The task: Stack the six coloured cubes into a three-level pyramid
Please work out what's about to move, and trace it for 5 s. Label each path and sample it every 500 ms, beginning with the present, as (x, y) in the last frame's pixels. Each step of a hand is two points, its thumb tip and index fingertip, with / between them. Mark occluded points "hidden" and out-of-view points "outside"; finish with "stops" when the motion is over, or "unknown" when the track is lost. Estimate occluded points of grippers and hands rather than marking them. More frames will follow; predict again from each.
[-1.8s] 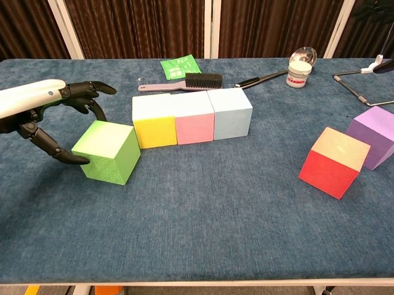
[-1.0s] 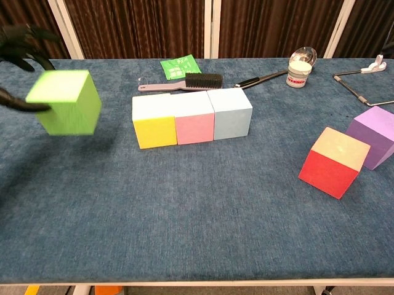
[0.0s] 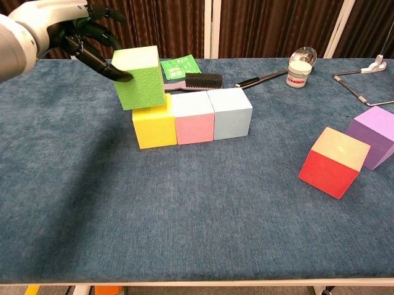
green cube: (139, 77) (153, 80) (162, 83) (169, 83) (171, 85) (172, 86) (172, 85) (170, 84) (166, 86) stops
left robot hand: (132, 77)/(126, 22) (149, 80)/(141, 24) (158, 82)/(150, 28) (166, 82)/(155, 29) (168, 84)/(157, 32) (170, 85)/(160, 33) (170, 84)/(162, 31) (167, 81)/(163, 31) (167, 83)/(163, 35) (133, 80)/(129, 20) outside

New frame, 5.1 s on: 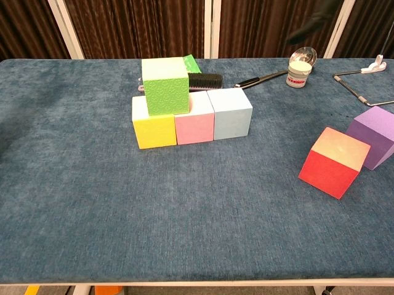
right robot hand: (287, 42)/(262, 0) (198, 76)/(161, 22) (181, 82)/(144, 33) (172, 80)/(136, 30) (176, 76)/(138, 23) (174, 80)/(135, 28) (173, 83)/(135, 32) (176, 85)/(138, 36) stops

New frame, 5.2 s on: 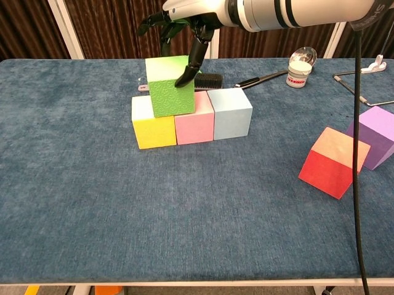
right robot hand: (175, 86)/(138, 35) (178, 88)/(141, 38) (180, 89)/(143, 40) (180, 90)/(144, 39) (181, 91)/(146, 39) (185, 92)/(148, 40) (218, 78)/(184, 26) (258, 60)/(229, 8) (336, 98)/(278, 38) (373, 134)/(297, 80) (379, 161)/(297, 112)

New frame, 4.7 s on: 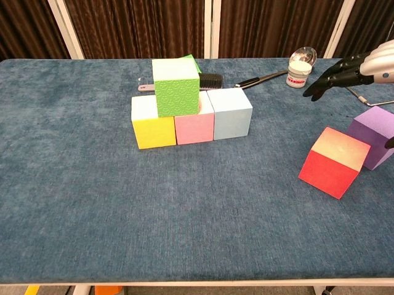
red cube: (334, 162) (334, 162) (334, 162) (334, 154) (336, 68) (271, 51) (247, 64) (229, 73) (222, 76) (220, 80) (219, 81)
right robot hand: (385, 146)/(303, 95) (376, 171)/(292, 123) (365, 177)/(286, 132) (356, 165)/(285, 117) (353, 74)/(299, 18) (277, 56)/(235, 9) (249, 69)/(212, 23) (228, 77)/(196, 34) (218, 80)/(191, 38) (216, 84)/(190, 43) (214, 85)/(190, 44)

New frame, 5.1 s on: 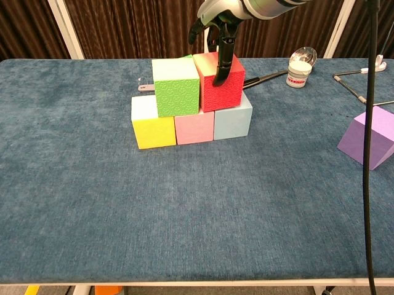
right robot hand: (214, 85)/(190, 44) (212, 87)/(190, 45) (210, 87)/(189, 45) (212, 88)/(190, 45) (214, 89)/(191, 45) (210, 89)/(190, 45) (209, 88)/(189, 44) (214, 87)/(192, 43) (237, 84)/(208, 36) (334, 87)/(281, 34) (385, 120)/(342, 69)

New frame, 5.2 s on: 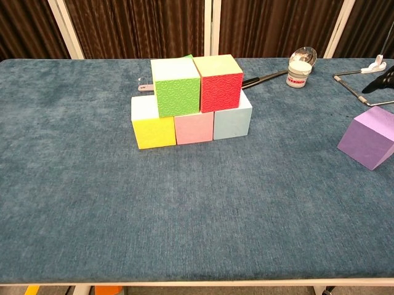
purple cube: (373, 137) (373, 137) (367, 113) (332, 33) (234, 12) (208, 33) (204, 36) (201, 36) (199, 41) (198, 43) (195, 43)
right robot hand: (393, 141)/(363, 92) (393, 151)/(332, 100) (386, 120)/(326, 68) (346, 34)/(299, 0) (239, 6)/(208, 0) (206, 30)/(185, 0) (202, 34)/(181, 0) (197, 35)/(178, 0) (194, 39)/(175, 0) (192, 42)/(174, 0) (189, 42)/(171, 0)

